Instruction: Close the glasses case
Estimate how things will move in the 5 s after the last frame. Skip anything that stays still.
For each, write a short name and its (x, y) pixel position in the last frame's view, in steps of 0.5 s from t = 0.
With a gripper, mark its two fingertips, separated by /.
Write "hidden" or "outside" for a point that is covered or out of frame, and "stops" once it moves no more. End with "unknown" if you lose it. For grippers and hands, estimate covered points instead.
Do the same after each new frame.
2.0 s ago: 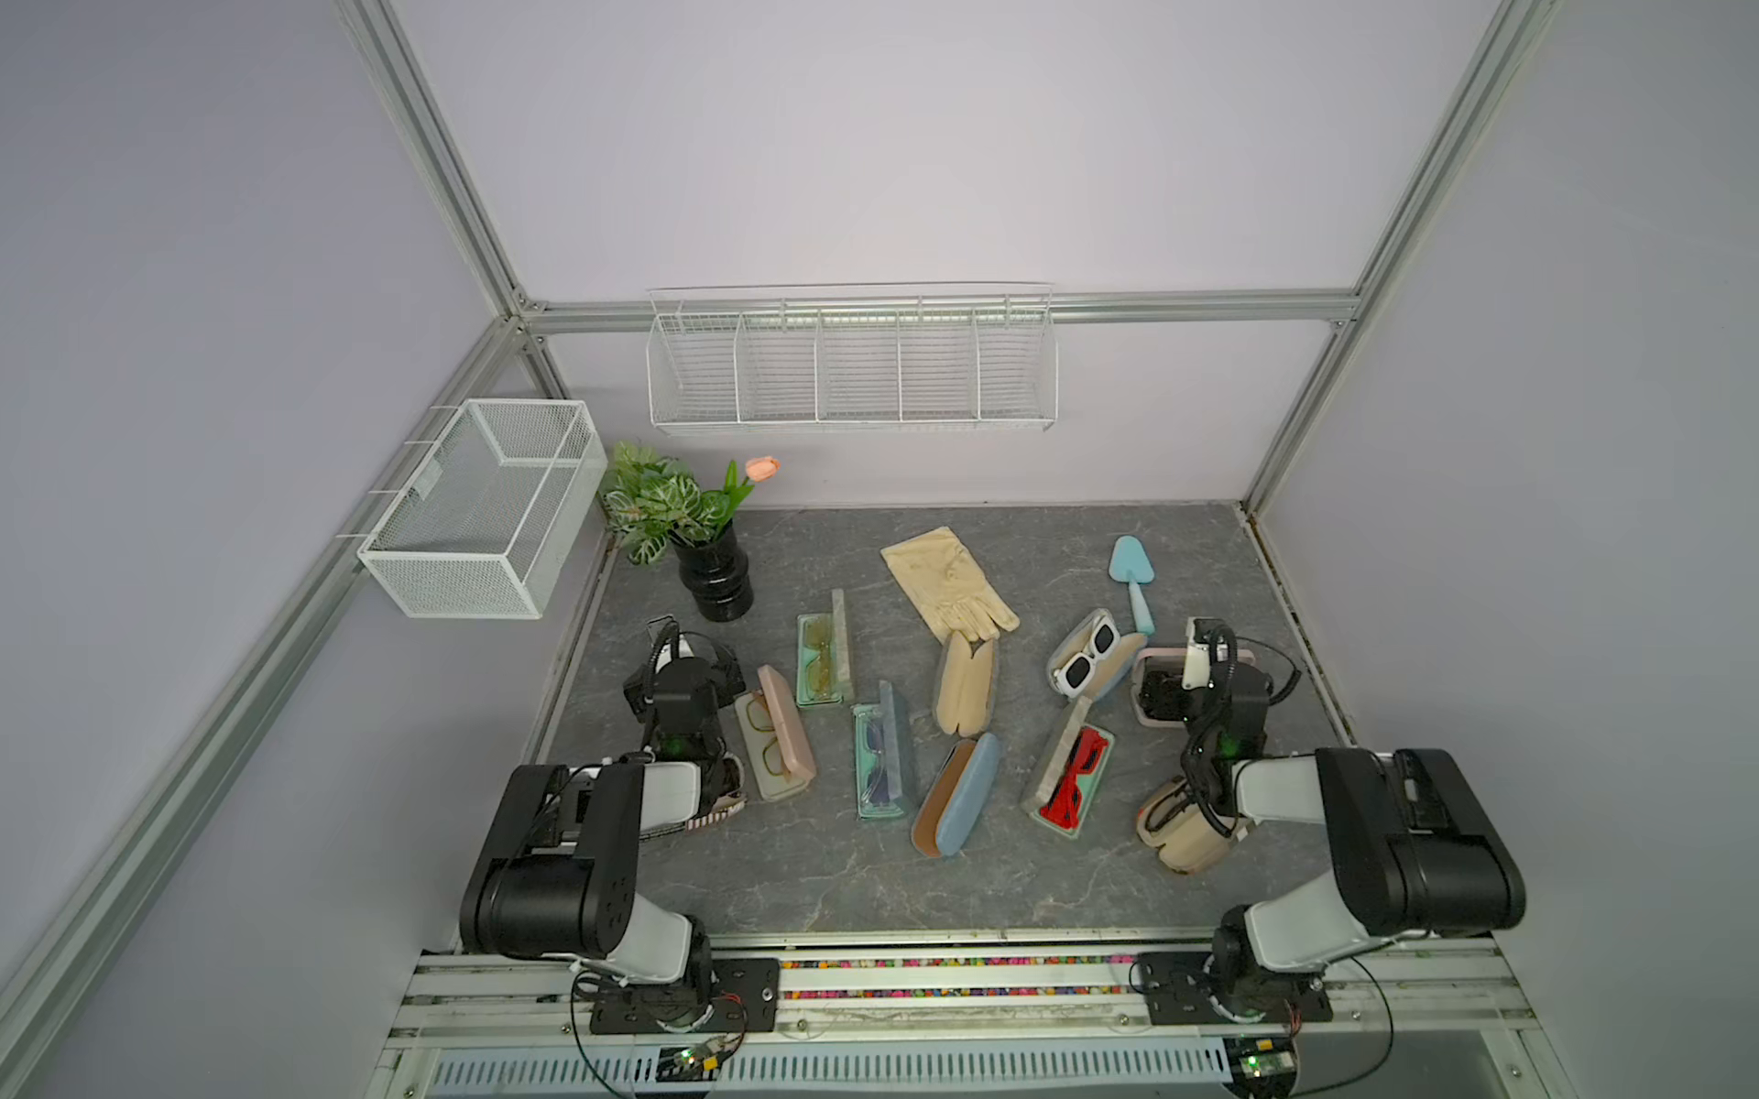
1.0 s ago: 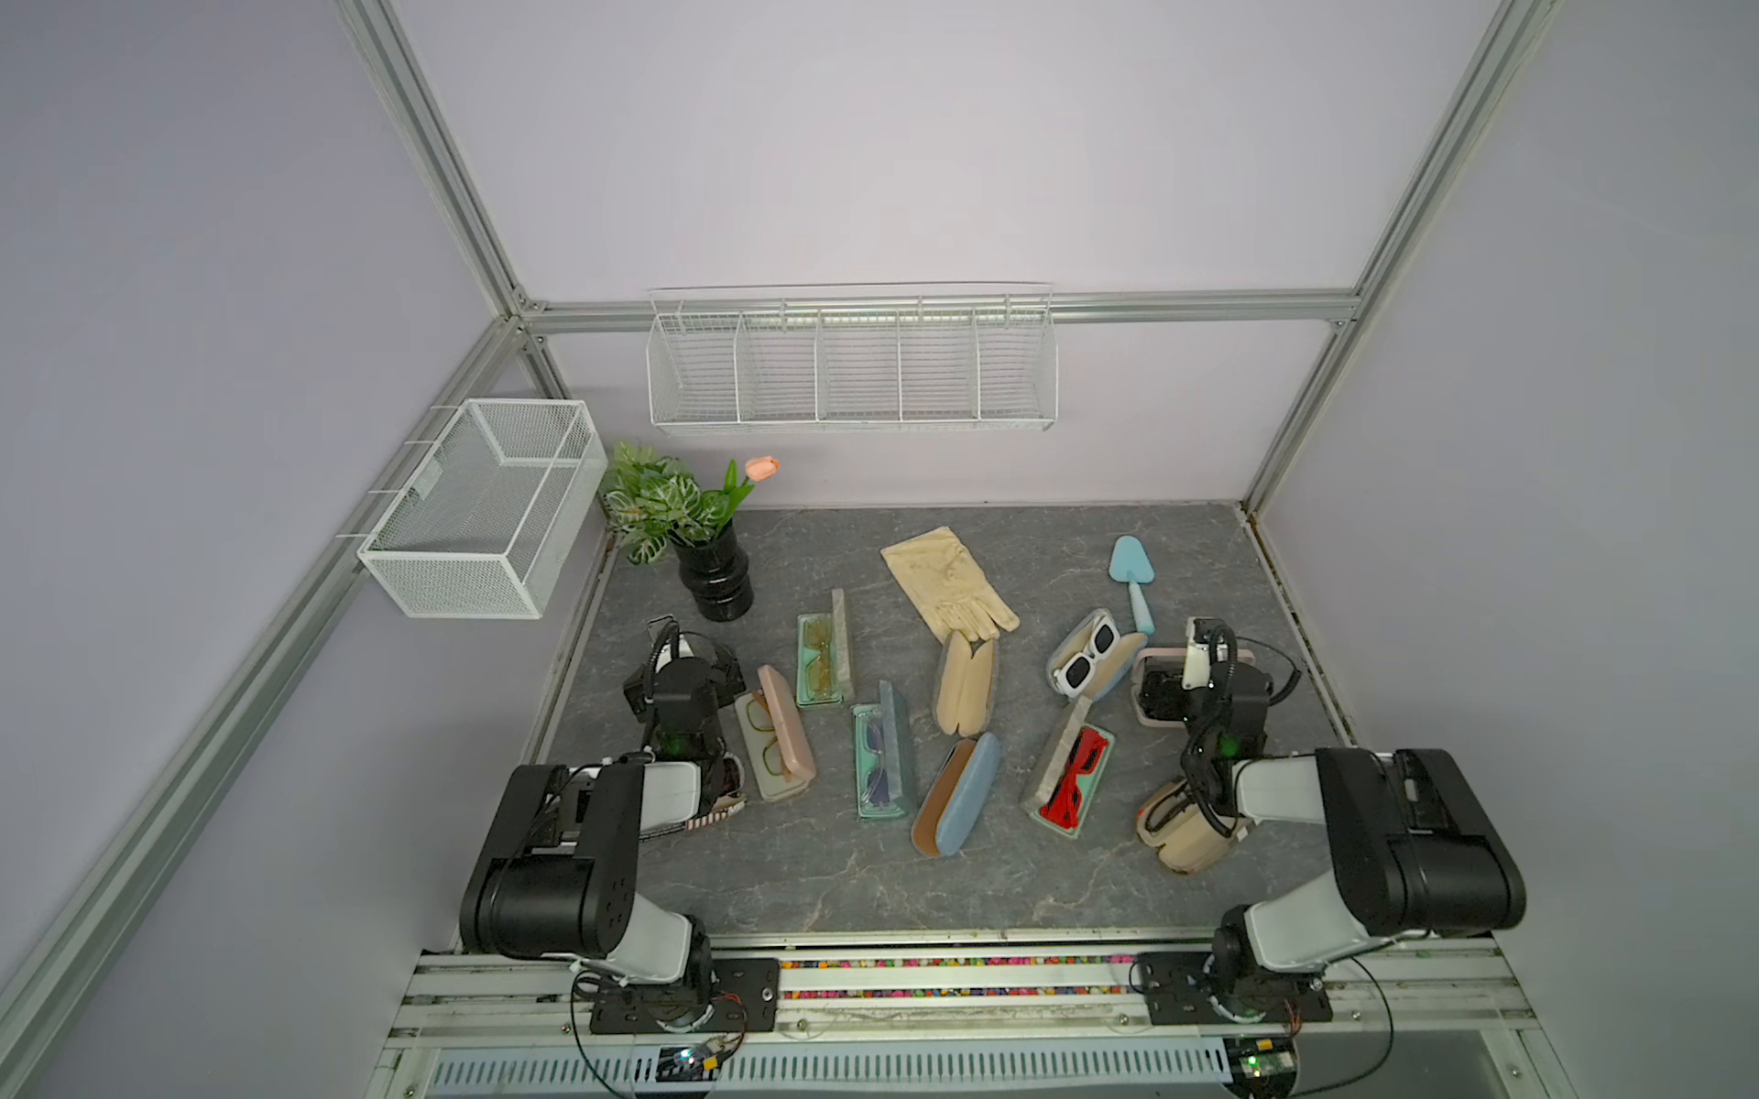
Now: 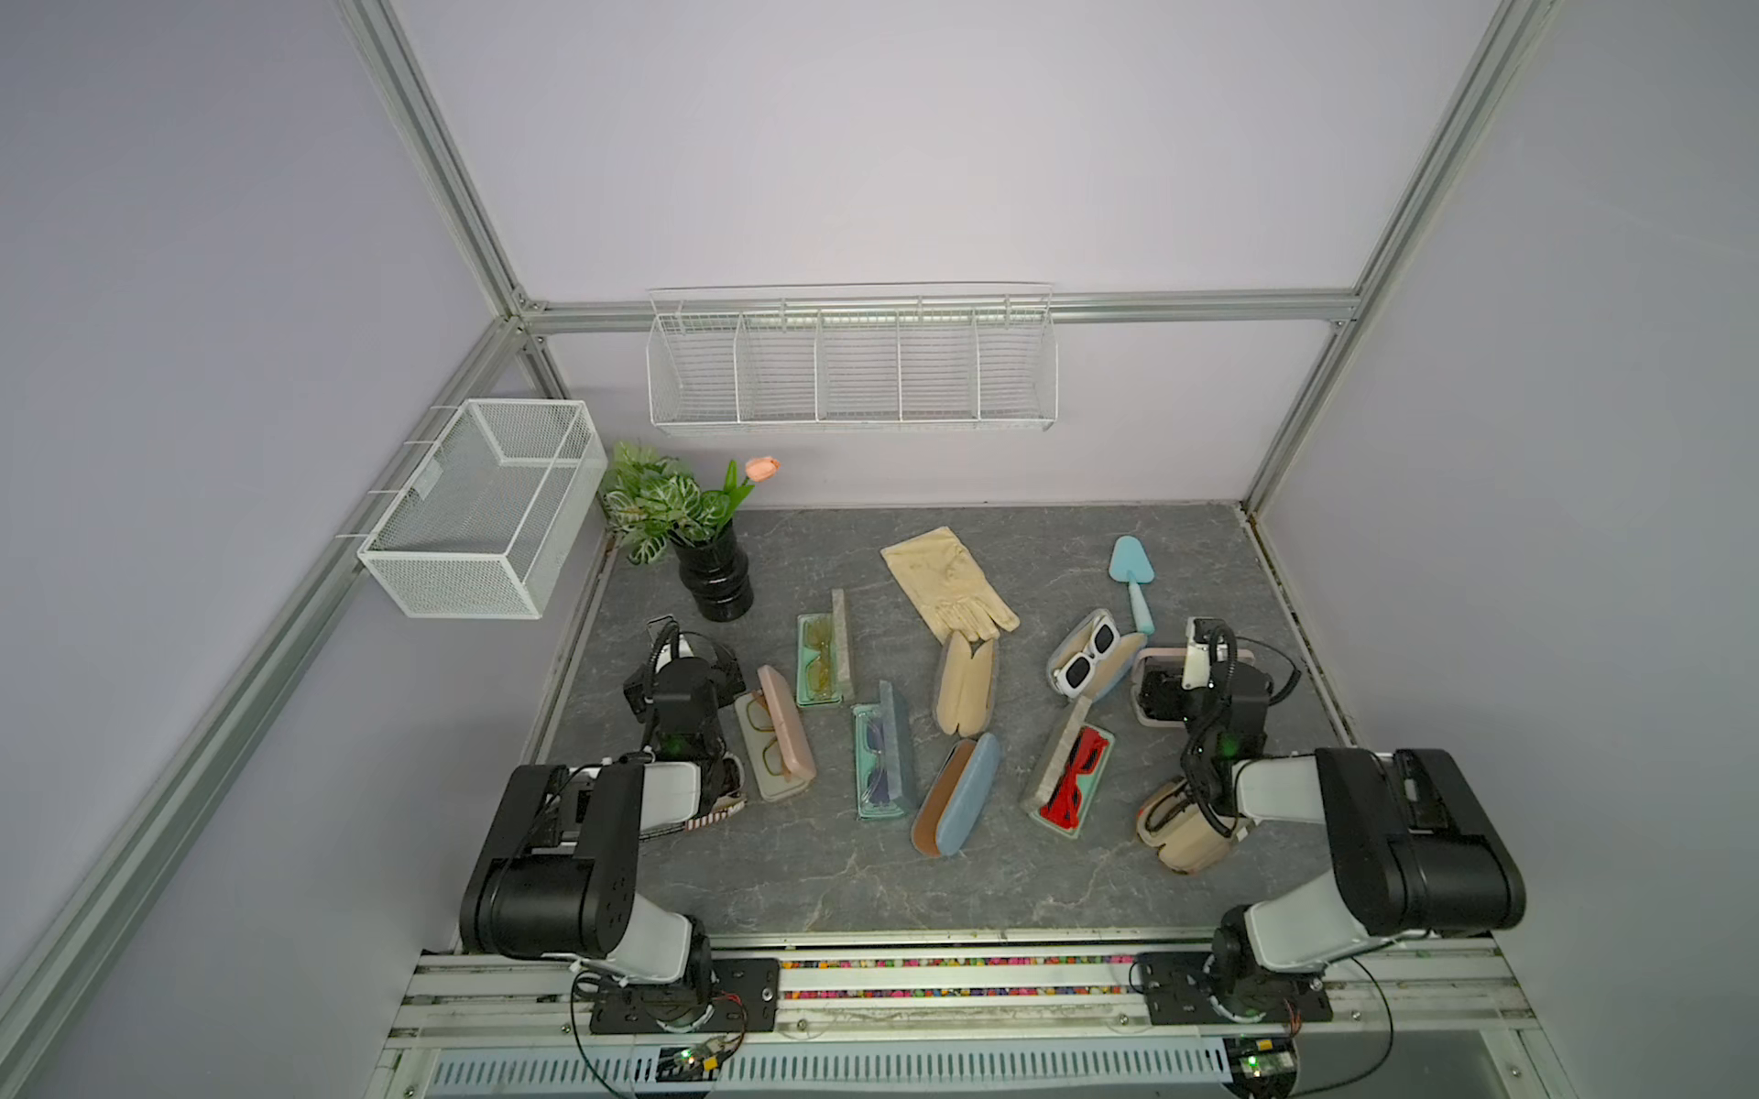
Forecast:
robot's left gripper: (648, 668)/(715, 646) (648, 668)/(715, 646) (648, 668)/(715, 646) (648, 667)/(715, 646) (611, 626)/(683, 594) (593, 630)/(653, 575) (712, 613)/(770, 574) (783, 594)/(827, 569) (888, 582)/(896, 580) (931, 633)/(931, 633) (925, 664)/(925, 664)
robot's right gripper: (1146, 659)/(1205, 661) (1146, 659)/(1205, 661) (1146, 659)/(1205, 661) (1146, 659)/(1205, 661) (1171, 617)/(1234, 622) (1227, 585)/(1295, 609) (1072, 593)/(1132, 598) (956, 605)/(1002, 600) (989, 639)/(1013, 637) (1016, 668)/(1019, 668) (1017, 700)/(1022, 699)

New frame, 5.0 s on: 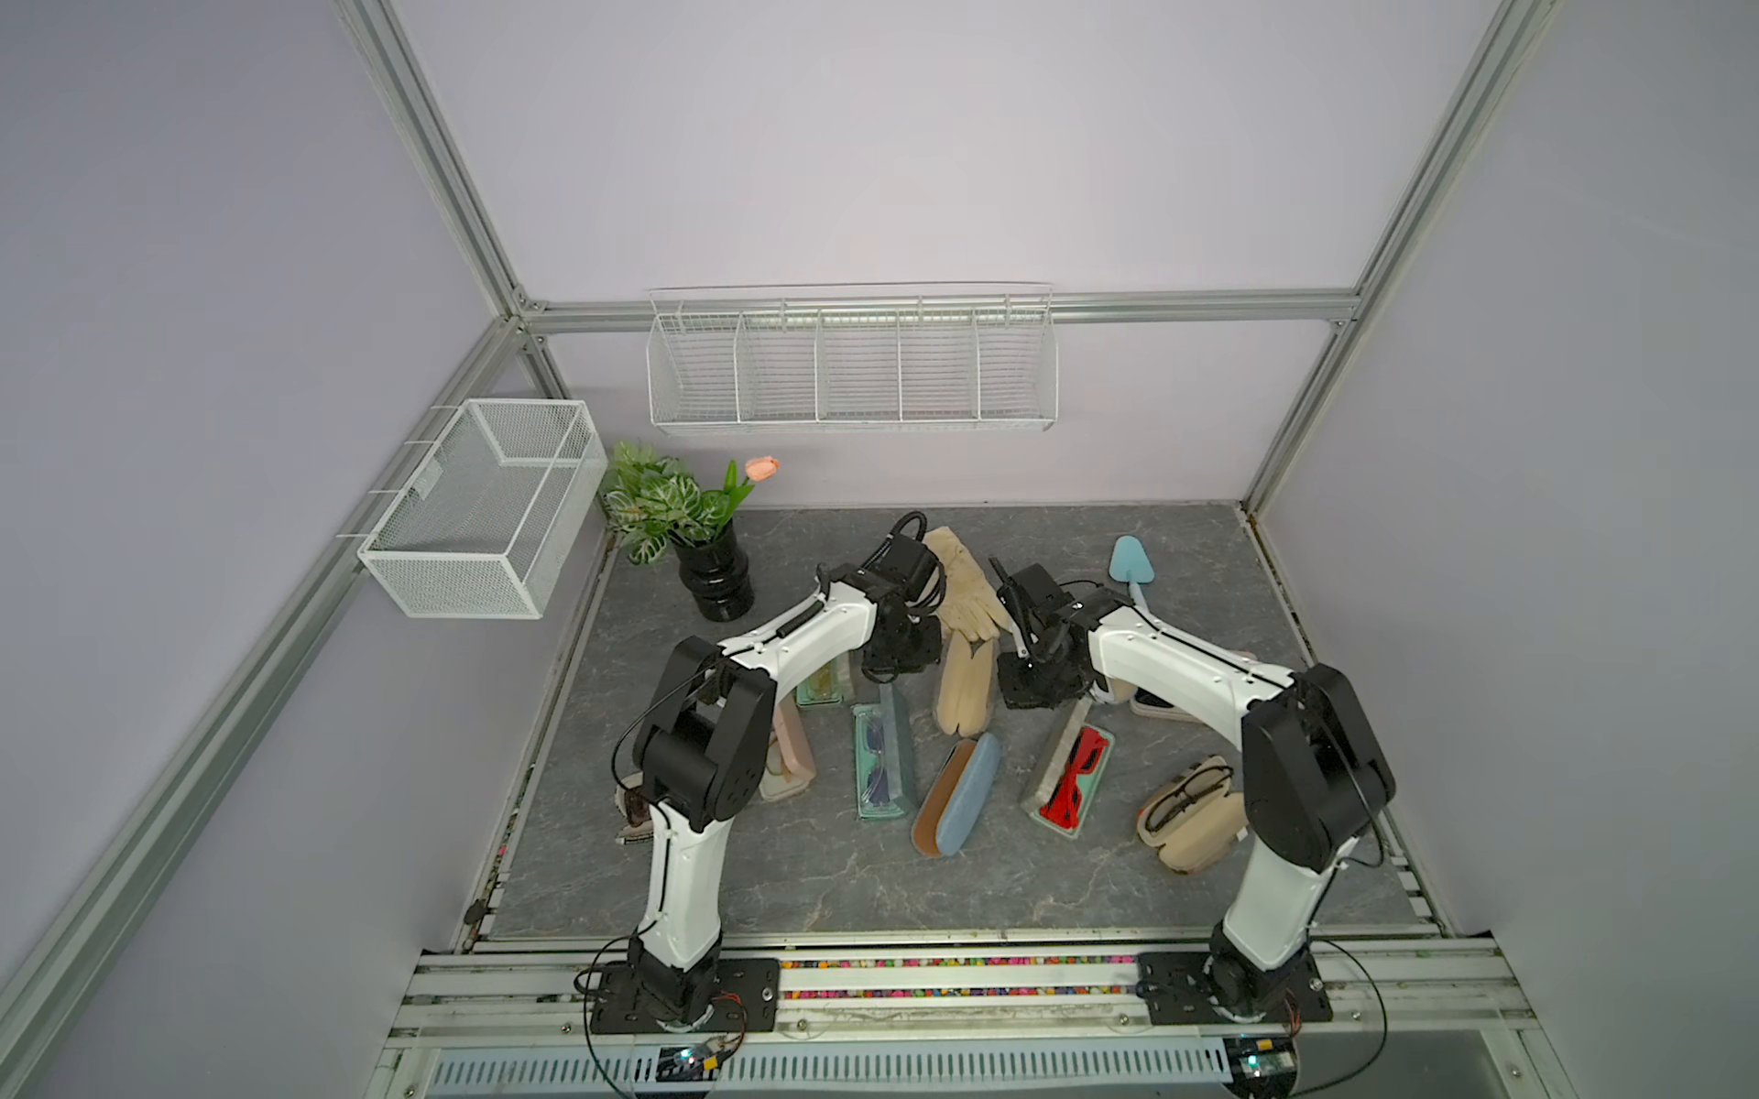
robot's left gripper: (924, 666)/(925, 666) (921, 679)/(922, 679) (936, 679)/(936, 679) (938, 679)/(939, 679) (944, 682)/(945, 682) (953, 683)/(954, 683) (944, 669)/(944, 669) (935, 637)/(935, 637) (980, 656)/(980, 656) (985, 667)/(986, 667) (984, 671)/(984, 671)
robot's right gripper: (1017, 700)/(1022, 699) (1006, 703)/(1012, 703) (995, 707)/(1002, 707) (991, 708)/(999, 708) (986, 699)/(994, 699) (974, 696)/(983, 696) (984, 669)/(997, 669) (1026, 675)/(1048, 675) (1064, 739)/(1108, 742) (1039, 748)/(1079, 752) (1028, 753)/(1054, 757)

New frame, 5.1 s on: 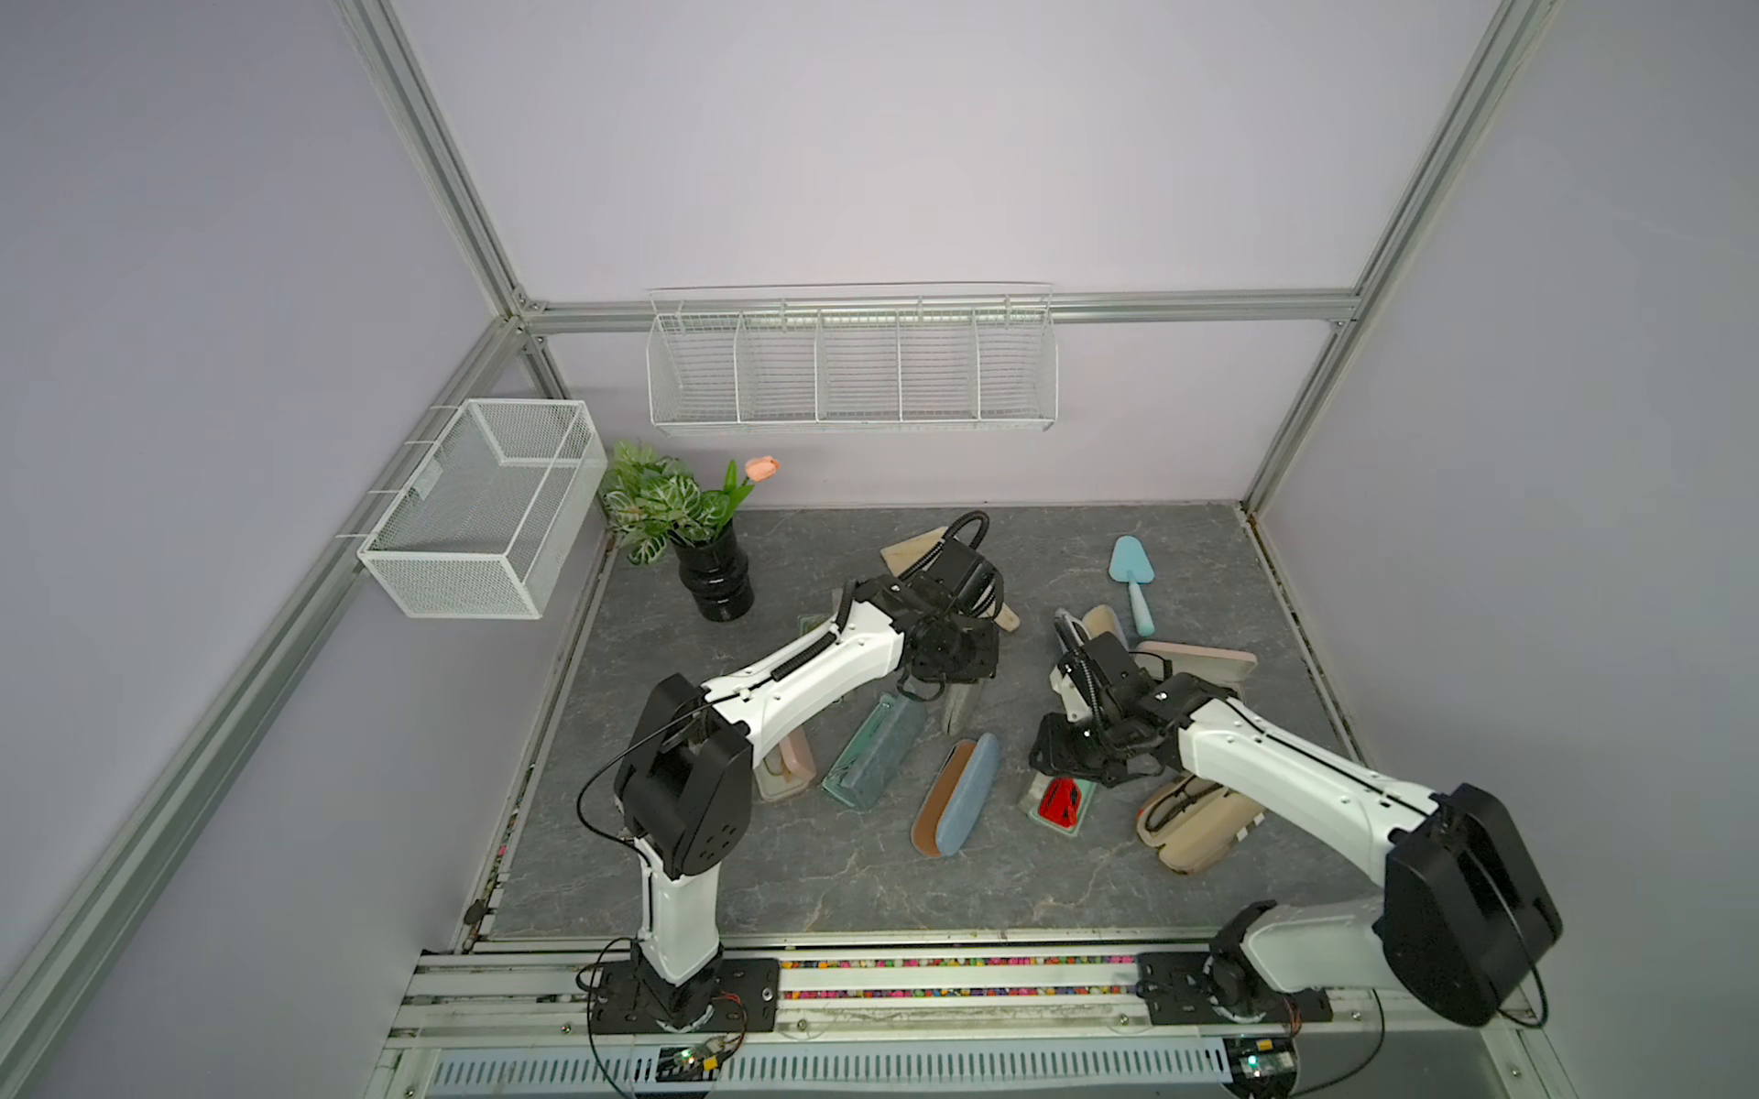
mint-lined case with red sunglasses: (1064, 767) (1061, 764) (1050, 760) (1039, 758) stops
robot's left gripper: (983, 671)/(984, 671) (983, 671)/(984, 671) (983, 672)/(983, 672) (983, 673)/(984, 673) (1009, 703)/(1009, 703) (1005, 706)/(1005, 706) (1000, 717)/(1001, 717) (1001, 720)/(1001, 720) (1003, 720)/(1004, 720) (1016, 714)/(1016, 714) (1036, 722)/(1037, 722)
robot's right gripper: (1030, 762)/(1055, 765) (1029, 765)/(1046, 768) (1013, 766)/(1030, 768) (1017, 763)/(1036, 765) (1076, 745)/(1081, 746) (1100, 765)/(1102, 765) (1088, 764)/(1090, 765) (1076, 767)/(1080, 768) (1071, 769)/(1076, 770) (1064, 770)/(1069, 771) (1051, 754)/(1057, 756)

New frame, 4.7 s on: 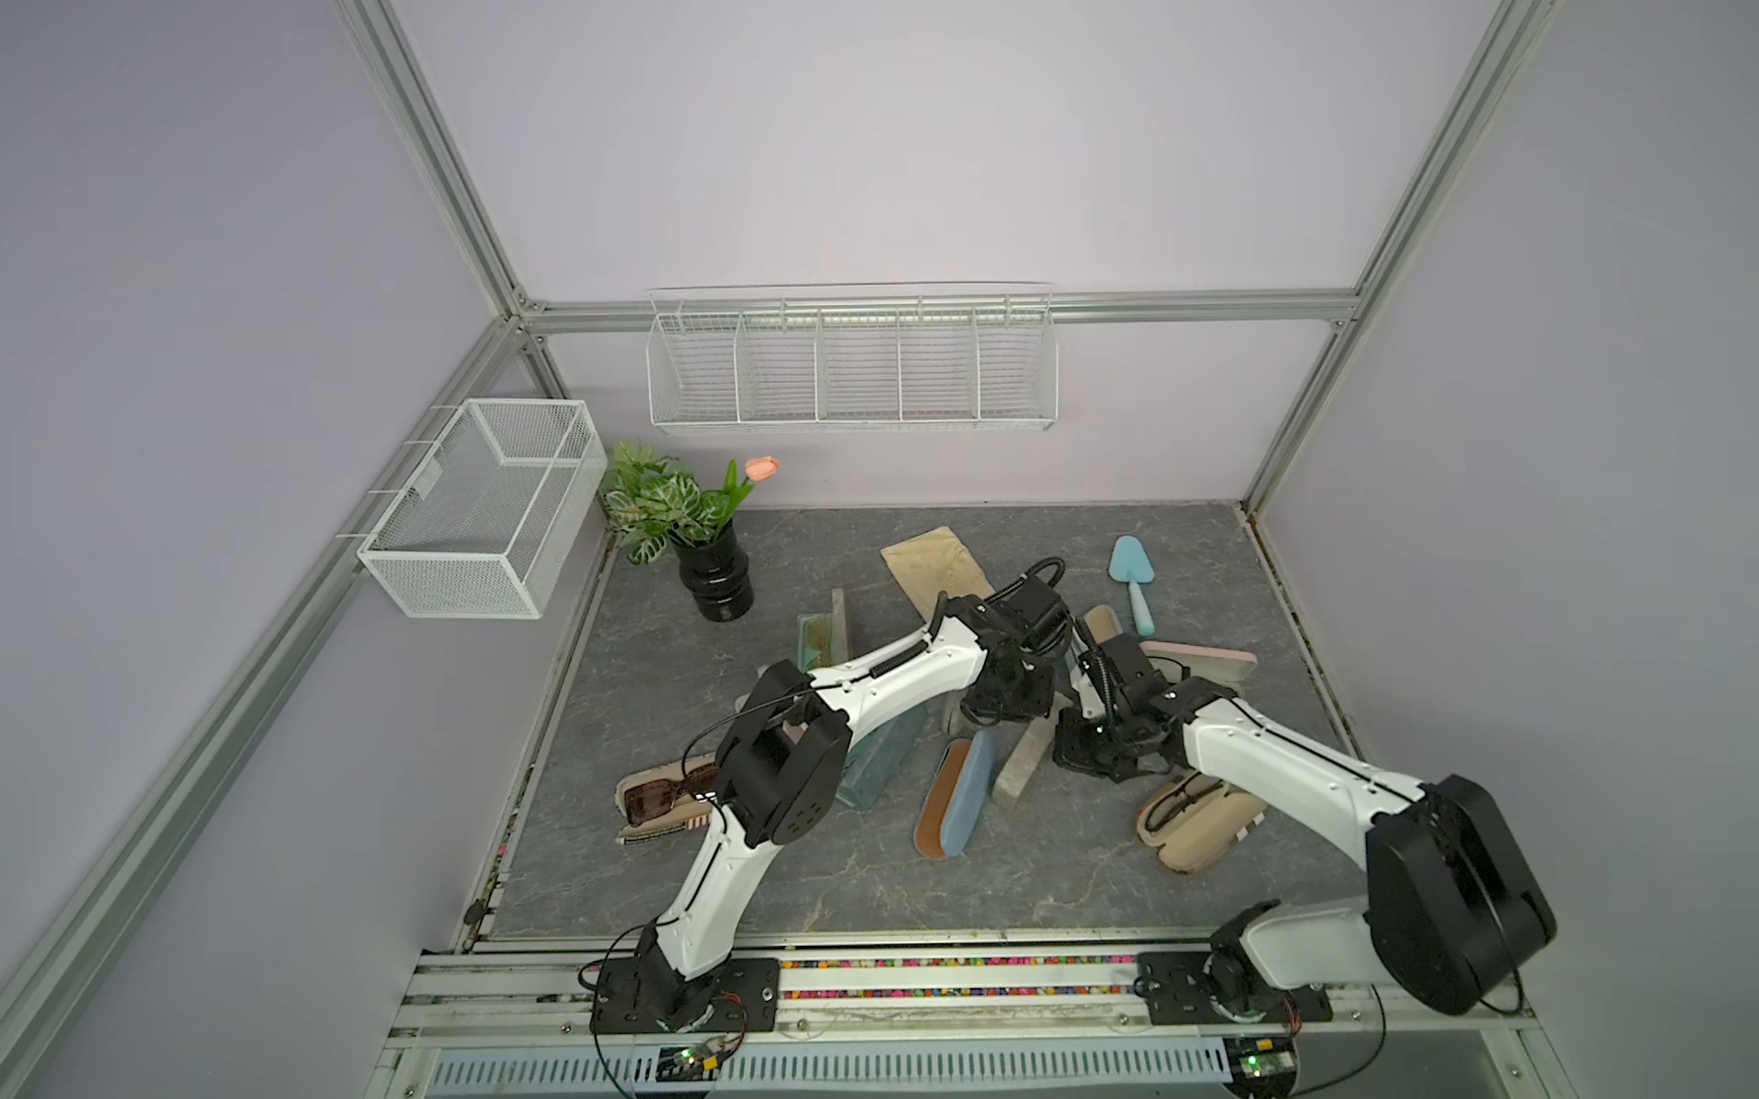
robot's left gripper: (1033, 719)/(1033, 719) (1035, 721)/(1036, 721) (1013, 684)/(1014, 684) (929, 692)/(929, 692) (860, 737)/(863, 737) (865, 753)/(868, 753) (877, 754)/(879, 753) (887, 757)/(888, 757) (901, 765)/(901, 765) (916, 774)/(917, 774) (929, 780)/(930, 780)
robot's right gripper: (1054, 757)/(1059, 759) (1053, 747)/(1062, 749) (1066, 745)/(1089, 749) (1001, 758)/(1038, 755) (947, 795)/(988, 786) (936, 796)/(979, 787) (950, 800)/(975, 795) (985, 792)/(1002, 790) (994, 788)/(1012, 786) stops

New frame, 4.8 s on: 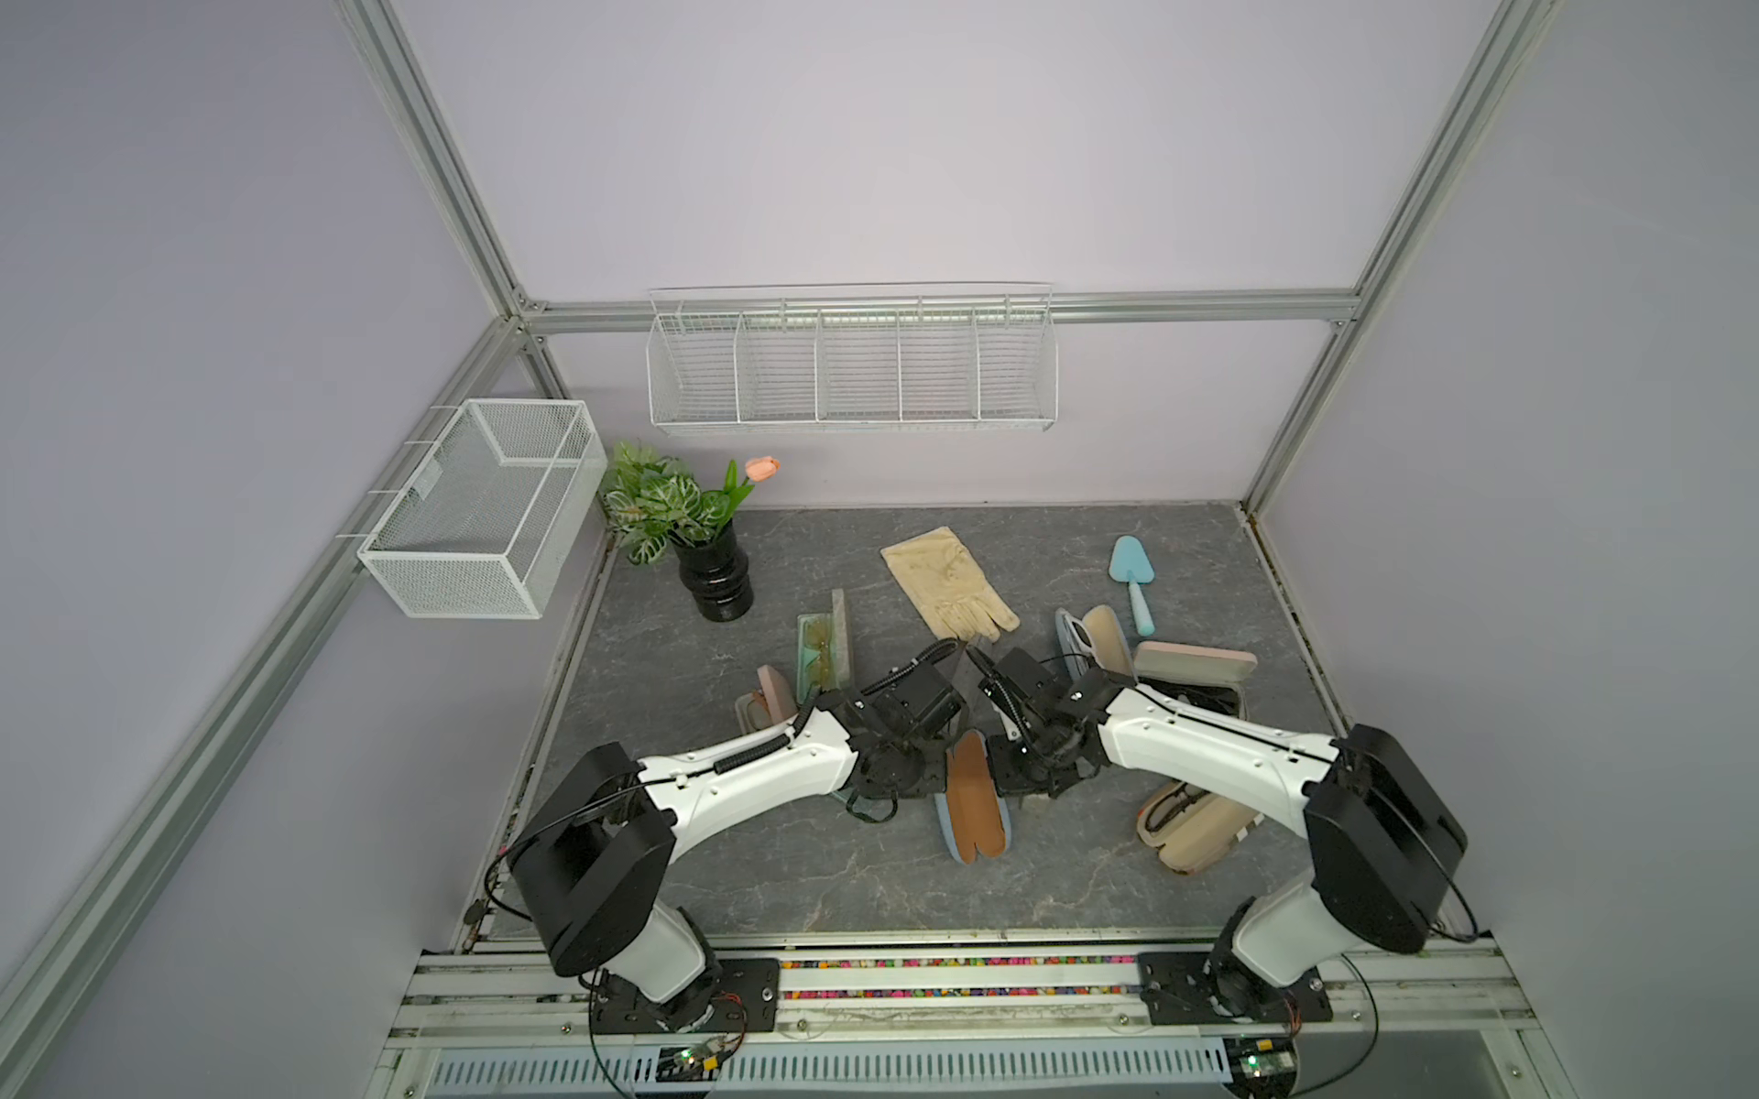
robot's left gripper: (922, 780)/(922, 780) (932, 782)/(932, 782) (917, 783)/(917, 783) (920, 800)/(921, 800) (929, 800)/(929, 800) (934, 803)/(934, 803) (945, 801)/(945, 801) (945, 780)/(945, 780) (920, 723)/(959, 724) (928, 680)/(990, 687) (918, 679)/(979, 685)
robot's right gripper: (1003, 784)/(1008, 783) (999, 788)/(1004, 788) (998, 788)/(1004, 787) (998, 793)/(1005, 792) (995, 798)/(1003, 797) (993, 798)/(1000, 797) (980, 792)/(987, 791) (978, 774)/(996, 772) (1006, 736)/(1058, 733) (1023, 744)/(1079, 742) (1022, 750)/(1051, 749)

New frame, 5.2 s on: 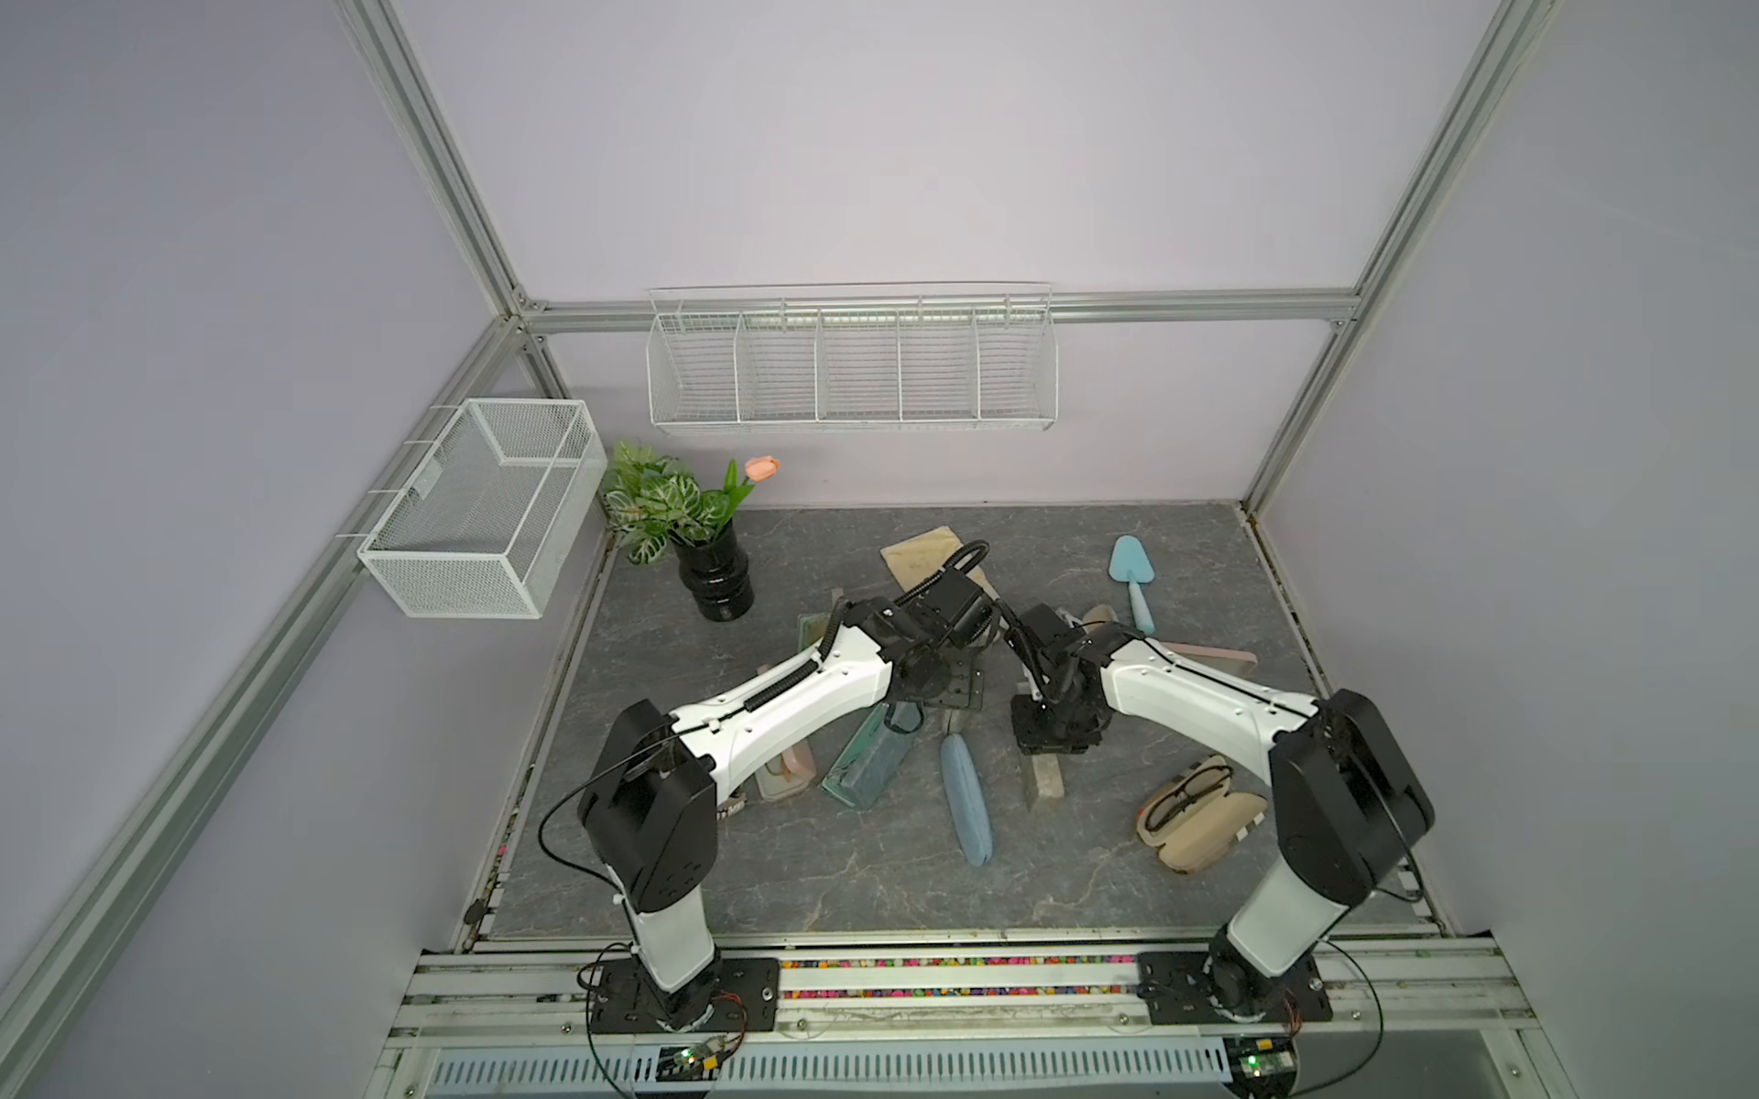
grey glasses case with tan lining: (962, 687) (962, 687) (962, 687) (962, 687) (962, 687) (962, 687) (962, 687) (962, 687) (962, 684) (967, 626) (770, 607)
mint-lined case with red sunglasses: (1042, 750) (1145, 672) (1302, 707) (1342, 746) (1319, 748) (1290, 740) (1272, 734) stops
robot's left gripper: (910, 685)/(970, 690) (907, 683)/(966, 687) (910, 683)/(970, 688) (930, 666)/(988, 670) (939, 665)/(997, 670) (950, 651)/(1007, 657) (949, 641)/(1005, 648) (944, 657)/(996, 667) (957, 686)/(977, 689) (953, 616)/(974, 618) (744, 609)/(767, 605)
robot's right gripper: (1025, 748)/(1047, 748) (1093, 654)/(1118, 657) (1304, 679)/(1333, 694) (1333, 740)/(1355, 760) (1302, 741)/(1322, 760) (1266, 722)/(1287, 738) (1255, 714)/(1296, 744) (1272, 692)/(1318, 727) (1270, 690)/(1317, 725) (1261, 686)/(1304, 719) (1179, 679)/(1228, 700)

